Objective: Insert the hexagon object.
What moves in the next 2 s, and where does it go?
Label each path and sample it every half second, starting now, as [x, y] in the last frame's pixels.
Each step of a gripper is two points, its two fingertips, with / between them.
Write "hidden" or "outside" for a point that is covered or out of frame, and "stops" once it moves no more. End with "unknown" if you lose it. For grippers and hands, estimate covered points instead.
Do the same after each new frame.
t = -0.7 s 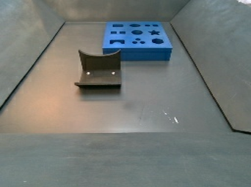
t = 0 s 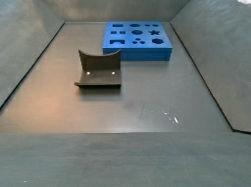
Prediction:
green hexagon peg: hidden [154, 7] [163, 21] [161, 29] [157, 36]
robot gripper: outside [149, 5]/[164, 9] [156, 16]/[171, 19] [155, 25]/[169, 28] [150, 32]/[164, 35]

